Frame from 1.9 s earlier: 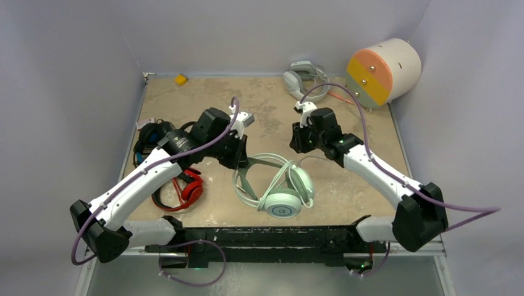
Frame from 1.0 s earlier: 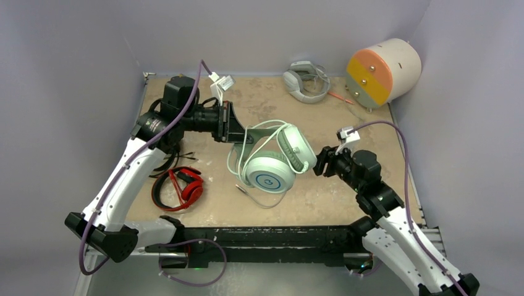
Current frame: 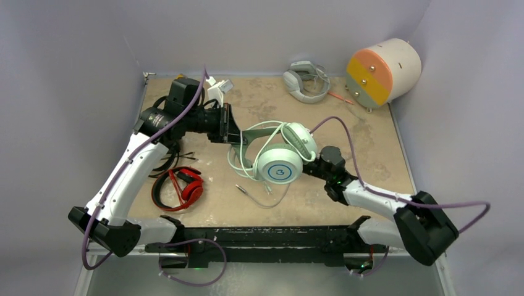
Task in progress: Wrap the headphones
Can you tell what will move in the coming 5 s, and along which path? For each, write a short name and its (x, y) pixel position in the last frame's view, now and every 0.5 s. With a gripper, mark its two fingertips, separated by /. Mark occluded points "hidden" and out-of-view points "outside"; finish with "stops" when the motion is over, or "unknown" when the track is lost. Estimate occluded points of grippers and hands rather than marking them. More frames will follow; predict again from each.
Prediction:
mint green headphones: (275, 153) (275, 153) (275, 156) (276, 171) (277, 165) (280, 166) (283, 161) (285, 155) (285, 152) (284, 148) (283, 142)
robot's left gripper: (247, 141)/(248, 141) (247, 142)/(247, 142) (247, 142)/(248, 142) (245, 162)/(246, 163) (242, 160)/(244, 161) (245, 155)/(247, 155) (249, 150)/(251, 150) (250, 144)/(252, 144) (249, 142)/(250, 142) (247, 140)/(248, 140) (246, 138)/(247, 137)
robot's right gripper: (265, 169)/(274, 157) (246, 158)/(252, 143) (234, 146)/(234, 145) (270, 115)/(270, 115) (281, 117)/(281, 117) (276, 142)/(276, 141) (271, 157)/(272, 155) (274, 165)/(277, 159) (281, 170)/(285, 165) (285, 173)/(287, 170) (282, 186)/(282, 186)

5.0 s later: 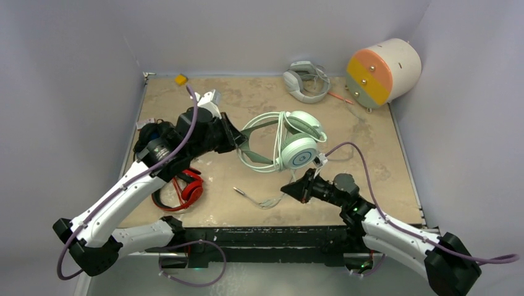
mint green headphones: (283, 141) (275, 148) (266, 154) (268, 165) (270, 168) (272, 168) stops
robot's left gripper: (246, 138)/(247, 137) (228, 138)/(229, 137) (232, 154)/(233, 154) (238, 167)/(239, 167) (241, 169)/(242, 168) stops
robot's right gripper: (281, 188)/(281, 188) (270, 191)/(270, 191) (260, 187)/(260, 187) (249, 175)/(252, 175) (250, 173)/(254, 172) (258, 204)/(262, 190) (262, 211)/(264, 199) (261, 212)/(263, 203) (260, 206)/(260, 206) stops

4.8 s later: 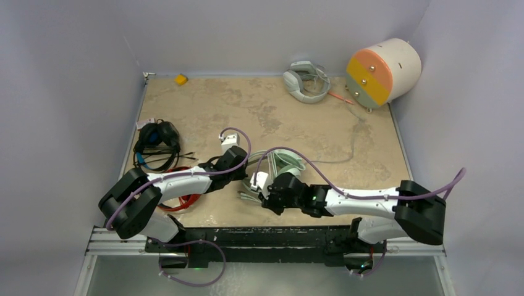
robot's left gripper: (243, 170)/(244, 170) (243, 170)/(244, 170) (242, 170)/(244, 170) (242, 170)/(244, 170) (242, 170)/(243, 170) (242, 171)/(243, 170) (240, 168)/(243, 167) (236, 166)/(243, 166) (239, 170)/(245, 170) (237, 184)/(243, 184) (225, 179)/(232, 177)
robot's right gripper: (262, 204)/(262, 204) (260, 207)/(260, 206) (260, 207)/(260, 207) (257, 197)/(257, 197) (267, 174)/(267, 174) (267, 171)/(267, 171) (262, 175)/(262, 175) (260, 174)/(260, 174) (260, 172)/(260, 172) (257, 168)/(260, 165) (249, 180)/(253, 172)

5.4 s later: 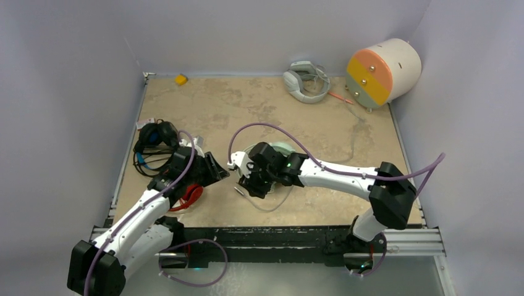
mint green headphones: (267, 166) (267, 166) (266, 166) (266, 166) (265, 166) (265, 166) (265, 165) (264, 163) (264, 161) (264, 165) (240, 153)
robot's left gripper: (222, 176)/(228, 174) (222, 176)/(228, 174) (223, 176)/(228, 174) (224, 175)/(230, 173) (228, 171)/(236, 168) (232, 166)/(241, 163) (242, 161)/(243, 161) (237, 160)/(239, 160) (240, 158)/(241, 158) (240, 162)/(241, 162) (216, 153)/(216, 152)
robot's right gripper: (251, 194)/(254, 184) (250, 191)/(252, 184) (252, 189)/(252, 188) (252, 178)/(252, 178) (263, 169)/(263, 169) (262, 167)/(262, 167) (261, 167)/(261, 167) (260, 165)/(261, 165) (261, 164)/(261, 164) (252, 155)/(259, 150) (258, 147)/(268, 141)

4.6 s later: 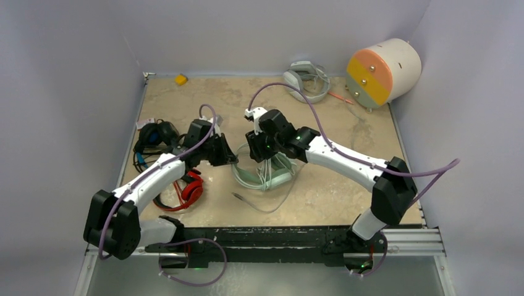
mint green headphones: (264, 167) (231, 148) (213, 135) (210, 128) (208, 132) (208, 132) (208, 132) (208, 132) (208, 132) (217, 111) (223, 96)
red headphones: (178, 189) (178, 189) (178, 189) (178, 189) (178, 189) (178, 189) (178, 189) (178, 189) (187, 180) (198, 151) (207, 131)
robot's left gripper: (237, 161)/(238, 160) (207, 153)/(208, 152) (186, 148)/(187, 147) (185, 139)/(192, 128) (179, 151)/(192, 140) (186, 150)/(205, 142) (182, 171)/(182, 170) (175, 185)/(176, 184) (190, 175)/(191, 174) (203, 135)/(204, 135) (203, 128)/(207, 125)
robot's right gripper: (252, 155)/(260, 149) (263, 148)/(273, 142) (298, 148)/(309, 145) (292, 150)/(305, 147) (301, 152)/(317, 148) (304, 156)/(325, 151) (304, 159)/(325, 153) stops

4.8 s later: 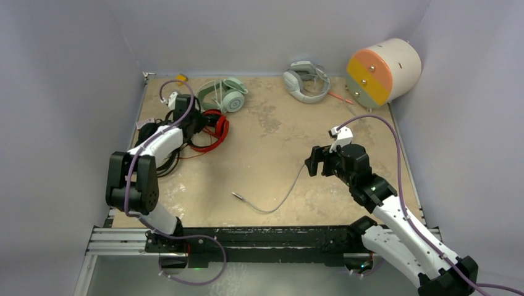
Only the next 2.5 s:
robot's left gripper: (205, 123)/(207, 121) (189, 139)/(201, 132) (175, 149)/(198, 144) (173, 143)/(196, 141) (176, 136)/(198, 136) (174, 135)/(196, 135)
robot's right gripper: (306, 160)/(327, 155) (311, 157)/(333, 154) (335, 148)/(358, 151) (335, 150)/(358, 151) (337, 141)/(360, 142) (337, 141)/(360, 142)

